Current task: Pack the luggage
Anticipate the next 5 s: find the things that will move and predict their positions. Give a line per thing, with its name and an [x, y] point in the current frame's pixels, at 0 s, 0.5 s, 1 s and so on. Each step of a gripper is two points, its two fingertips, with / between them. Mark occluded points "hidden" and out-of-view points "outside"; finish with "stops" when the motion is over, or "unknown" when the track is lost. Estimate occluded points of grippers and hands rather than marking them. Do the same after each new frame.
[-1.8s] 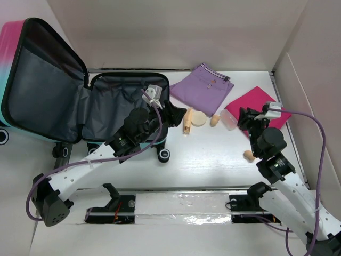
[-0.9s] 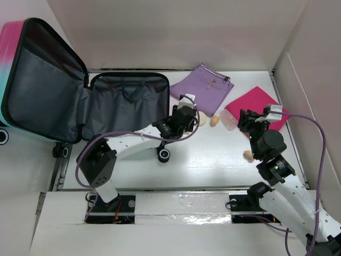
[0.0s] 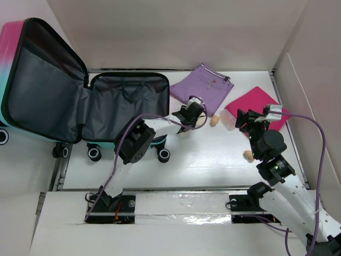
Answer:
beige cosmetic tube: [187, 121] [158, 121] [130, 121] [128, 122] [128, 122] [128, 122] [128, 122] [128, 122] [128, 122] [128, 122] hidden
clear plastic bottle: [229, 119] [229, 119] [229, 119] [229, 119] [229, 119] [227, 119] [218, 108] hidden [103, 123] stops
robot's left gripper: [184, 121]/[189, 123] [180, 109]/[182, 109] [137, 106]/[151, 100] [166, 112]/[175, 113] [143, 124]/[154, 130] [133, 128]/[144, 135] [133, 128]/[144, 134] [131, 122]/[142, 125] [159, 123]/[163, 124] [156, 119]/[164, 122] [152, 118]/[161, 122]
robot's right gripper: [240, 108]/[250, 109] [239, 108]/[249, 109] [239, 109]/[242, 109] [228, 111]/[241, 112] [225, 112]/[236, 111] [222, 118]/[232, 117] [221, 108]/[231, 107] [147, 100]/[160, 92] [226, 101]/[230, 101] [214, 125]/[226, 126] [213, 118]/[215, 118]

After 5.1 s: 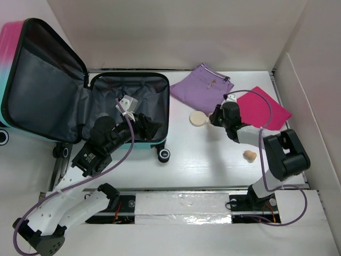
beige makeup sponge: [212, 120] hidden hidden [126, 137] [126, 137] [126, 137] [126, 137] hidden hidden hidden hidden
beige makeup sponge: [250, 156] [250, 156] [250, 156] [250, 156] [250, 156] hidden [243, 155] [178, 89] [157, 130] [147, 130] [150, 129]
robot's left gripper: [152, 118]/[160, 122] [144, 116]/[153, 120] [181, 119]/[189, 125] [235, 143]/[244, 153] [249, 143]/[257, 155] [252, 150]/[255, 154] [247, 151]/[247, 151] [179, 85]/[179, 85] [134, 101]/[147, 94] [137, 113]/[145, 110] [137, 120]/[145, 120]
robot's right gripper: [210, 116]/[212, 116] [150, 106]/[162, 100] [241, 93]/[243, 93] [288, 106]/[297, 102] [265, 115]/[274, 111] [260, 113]/[268, 111] [261, 113]/[270, 111] [246, 116]/[253, 115] [216, 120]/[226, 119] [202, 118]/[211, 119] [203, 118]/[203, 118]

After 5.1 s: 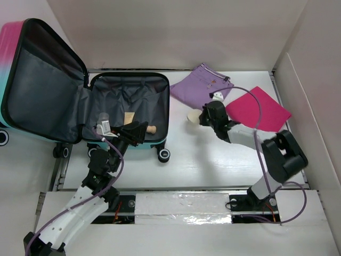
round cream powder puff: [195, 117] [139, 111] [130, 116] stops
folded magenta cloth: [257, 114] [257, 114] [257, 114] [257, 114] [257, 114] [257, 114] [255, 115] [241, 132] [240, 133] [226, 125] [201, 115]
robot's left gripper: [138, 121]/[145, 121] [137, 123]/[141, 123] [180, 126]/[180, 126] [237, 120]/[237, 120] [236, 130]/[247, 131] [242, 132]/[249, 132] [241, 133]/[241, 133] [211, 143]/[223, 145] [214, 132]/[225, 132] [221, 132]/[221, 132] [185, 89]/[186, 89]
robot's right gripper: [201, 115]/[201, 115] [161, 90]/[174, 87] [243, 91]/[244, 91] [264, 91]/[269, 90] [253, 104]/[259, 102] [245, 111]/[250, 108] [247, 114]/[252, 110] [235, 110]/[240, 106] [234, 108]/[239, 105] [234, 109]/[239, 106] [232, 106]/[238, 105]

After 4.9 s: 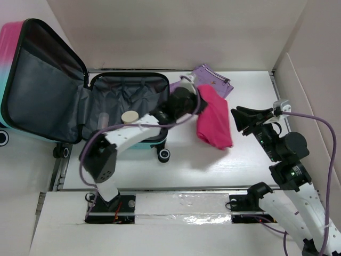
folded magenta cloth: [214, 117] [153, 105] [134, 108] stops
folded purple shorts: [201, 91] [201, 91] [201, 91] [201, 91] [201, 91] [201, 90] [211, 108] [217, 120] [216, 121] [208, 119] [177, 111]
robot's left gripper: [204, 102]/[205, 103] [125, 102]/[125, 102] [105, 108]/[111, 104] [150, 78]/[150, 78] [201, 109]/[201, 109] [193, 114]/[204, 116] [193, 120]/[205, 121] [193, 123]/[206, 122] [183, 117]/[196, 115] [196, 116]/[199, 116] [195, 105]/[195, 105]
robot's right gripper: [232, 107]/[237, 105] [228, 107]/[234, 106] [226, 108]/[231, 107] [219, 113]/[230, 113] [217, 106]/[227, 109] [211, 103]/[211, 103] [228, 123]/[228, 123] [217, 127]/[226, 132] [231, 122]/[237, 124] [222, 122]/[229, 122] [235, 116]/[243, 118]

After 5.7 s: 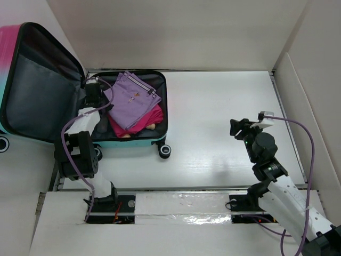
pink and teal suitcase: [79, 95] [79, 95] [79, 95] [79, 95] [79, 95] [79, 95] [79, 95] [79, 95] [80, 94] [90, 90] [118, 84]
beige makeup sponge: [150, 126] [150, 126] [150, 126] [150, 126] hidden [150, 126] [150, 126] [150, 126] [150, 126] [158, 122] [175, 111]
folded magenta cloth: [134, 109] [134, 109] [134, 109] [134, 109] [134, 109] [134, 109] [134, 109] [134, 109] [134, 109] [142, 106] [158, 98]
folded purple shorts: [132, 101] [130, 103] [129, 106] [128, 106] [125, 106] [123, 106] [123, 106] [123, 106] [123, 105] [131, 102] [148, 95]
robot's left gripper: [108, 106]/[109, 106] [104, 109]/[108, 106] [124, 98]/[127, 96] [132, 89]/[132, 89] [140, 97]/[140, 97] [129, 96]/[131, 97] [84, 130]/[93, 123] [66, 141]/[76, 128] [48, 147]/[55, 133] [60, 129]/[61, 128] [126, 125]/[128, 125]
robot's right gripper: [232, 118]/[242, 120] [229, 120]/[238, 121] [215, 123]/[215, 123] [145, 113]/[145, 113] [83, 120]/[88, 110] [100, 135]/[102, 131] [177, 104]/[179, 103] [205, 107]/[207, 105] [198, 112]/[200, 110] [196, 113]/[198, 111] [194, 115]/[200, 113]

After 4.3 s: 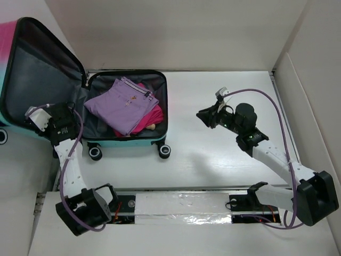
pink and teal suitcase: [80, 93] [106, 87] [136, 78] [145, 75] [155, 78] [168, 81] [179, 91] [182, 95] [181, 93] [174, 104] [170, 113]
beige makeup sponge: [150, 126] [170, 116] [184, 103] [186, 99] hidden hidden hidden hidden hidden hidden hidden
folded magenta cloth: [134, 109] [153, 102] [165, 92] [168, 89] [176, 96] [186, 104] hidden hidden hidden hidden hidden
folded purple shorts: [124, 105] [142, 98] [156, 90] hidden hidden hidden hidden hidden hidden hidden hidden
robot's left gripper: [52, 137]/[53, 135] [94, 127]/[96, 126] [141, 124]/[141, 124] [151, 117]/[151, 117] [155, 117]/[155, 117] [163, 124]/[163, 125] [215, 106]/[229, 117] [111, 78]/[119, 72] [126, 105]/[132, 99] [135, 133]/[142, 127] [144, 141]/[155, 139]
robot's right gripper: [196, 114]/[199, 111] [194, 115]/[197, 112] [205, 106]/[218, 106] [206, 103]/[219, 103] [205, 96]/[205, 96] [210, 122]/[217, 123] [231, 120]/[234, 120] [239, 106]/[243, 107] [224, 97]/[229, 98] [200, 80]/[212, 78] [199, 59]/[213, 59]

